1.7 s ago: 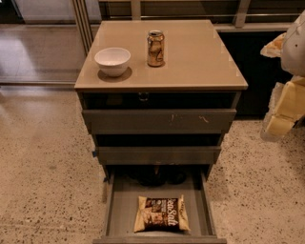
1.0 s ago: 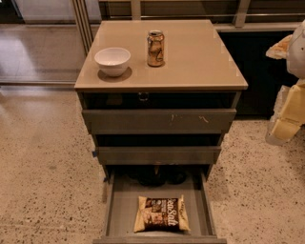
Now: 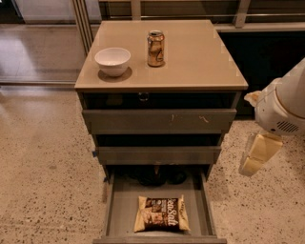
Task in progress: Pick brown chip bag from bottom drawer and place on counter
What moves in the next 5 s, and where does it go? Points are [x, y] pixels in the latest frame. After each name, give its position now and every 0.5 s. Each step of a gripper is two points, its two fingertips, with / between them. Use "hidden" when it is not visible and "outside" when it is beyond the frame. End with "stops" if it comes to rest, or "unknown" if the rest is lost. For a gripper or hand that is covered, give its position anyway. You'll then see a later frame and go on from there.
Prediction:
robot gripper with yellow fingers: [245, 98]/[244, 173] [238, 113]/[235, 184] [234, 125]/[229, 192] [226, 139]/[223, 204] [221, 147]/[217, 209] [216, 153]/[213, 211] [211, 158]/[208, 214] [206, 166]/[203, 219] [202, 173]/[199, 222] [200, 178]/[197, 224] [198, 179]/[196, 226]

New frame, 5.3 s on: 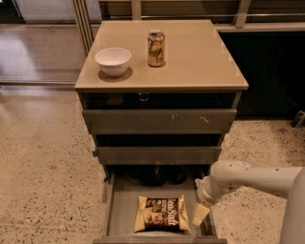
robot gripper with yellow fingers: [195, 180]/[194, 226] [191, 185]/[189, 229] [187, 189]/[185, 232] [183, 191]/[182, 232] [179, 192]/[179, 232] [174, 192]/[176, 231] [170, 192]/[174, 231] [168, 193]/[174, 232] [166, 194]/[173, 233] [166, 195]/[172, 234] [165, 198]/[171, 231]

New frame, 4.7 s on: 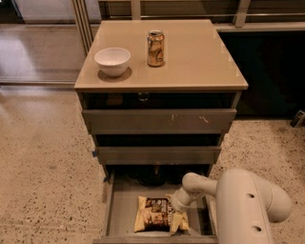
brown chip bag: [162, 214] [161, 215] [160, 215] [160, 216] [160, 217] [162, 218] [165, 218] [167, 217] [169, 213] [170, 209] [170, 207]
robot gripper with yellow fingers: [166, 195]/[172, 234] [165, 200]/[170, 229] [165, 204]/[169, 226] [165, 209]/[168, 223] [165, 213]/[167, 220] [166, 212]/[168, 219] [167, 211]/[169, 217] [168, 209]/[170, 215] [169, 206]/[171, 211] [169, 202]/[171, 208] [169, 200]/[171, 205]

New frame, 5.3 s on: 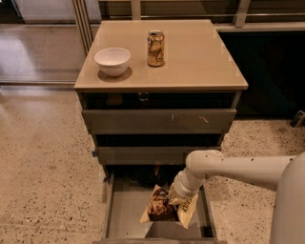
brown chip bag: [171, 205] [175, 199] [178, 190] [180, 183] [182, 177] [184, 173] [190, 163] [195, 148] [200, 136] [197, 134] [201, 120]
robot gripper with yellow fingers: [169, 198]/[171, 203] [171, 192]/[173, 198] [173, 183]/[175, 188] [175, 176]/[177, 182] [176, 170]/[178, 176] [178, 166]/[180, 171] [183, 154]/[185, 160] [187, 140]/[189, 146] [190, 128]/[193, 135] [189, 124]/[192, 131] [195, 108]/[198, 115]

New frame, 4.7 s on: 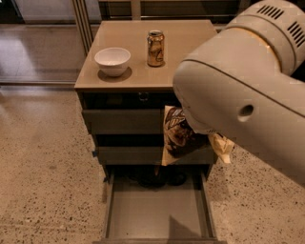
brown chip bag: [198, 133] [203, 114] [205, 102] [206, 96] [206, 97] [208, 92] [213, 78] [224, 52] [232, 37] [226, 36] [212, 40]
robot gripper with yellow fingers: [190, 123]/[193, 130] [197, 101]/[201, 108] [202, 86]/[205, 93] [203, 80]/[207, 86] [203, 80]/[207, 86] [205, 74]/[209, 81] [211, 59]/[215, 66] [225, 28]/[229, 36] [235, 9]/[239, 18] [231, 9]/[235, 18] [217, 13]/[222, 21]

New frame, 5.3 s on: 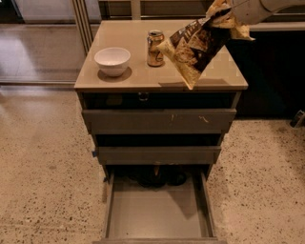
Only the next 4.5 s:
brown chip bag: [201, 43] [190, 48] [183, 55] [178, 63] [177, 62] [175, 62] stops
robot gripper with yellow fingers: [207, 17]/[212, 25] [193, 22]/[198, 30] [185, 29]/[190, 37] [177, 41]/[182, 48] [176, 41]/[181, 48] [176, 40]/[181, 47] [175, 40]/[181, 46] [175, 40]/[181, 46] [175, 39]/[181, 47] [172, 35]/[185, 51]

